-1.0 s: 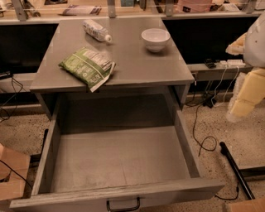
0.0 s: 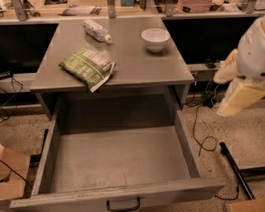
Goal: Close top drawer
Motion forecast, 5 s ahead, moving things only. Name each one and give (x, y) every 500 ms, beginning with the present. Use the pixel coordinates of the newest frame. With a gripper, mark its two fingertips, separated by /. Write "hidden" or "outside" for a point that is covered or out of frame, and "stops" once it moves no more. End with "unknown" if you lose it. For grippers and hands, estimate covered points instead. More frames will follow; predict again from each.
grey top drawer with black handle: (117, 147) (117, 147) (117, 147) (117, 147) (117, 147) (117, 147) (117, 144) (116, 140) (115, 134) (116, 128) (116, 116)
robot gripper with yellow fingers: (221, 113)/(216, 79) (221, 126)/(217, 117) (220, 160)/(218, 154) (218, 164)/(216, 159) (208, 182)/(206, 177) (205, 198)/(202, 193) (201, 203)/(198, 198) (197, 204)/(195, 199) (188, 192)/(186, 188) (184, 179)/(182, 175) (181, 171)/(178, 167)

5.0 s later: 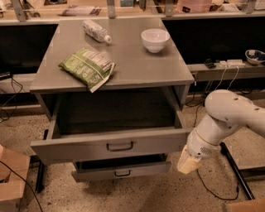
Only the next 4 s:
grey top drawer with black handle: (116, 116) (116, 113) (116, 111) (116, 108) (116, 106) (116, 104) stops
robot gripper with yellow fingers: (181, 171)/(178, 167) (176, 158)/(174, 154) (174, 152)/(172, 149) (171, 144)/(169, 140) (168, 130)/(166, 127) (165, 115)/(163, 111) (162, 102)/(160, 99) (164, 114)/(161, 98) (159, 116)/(160, 99)

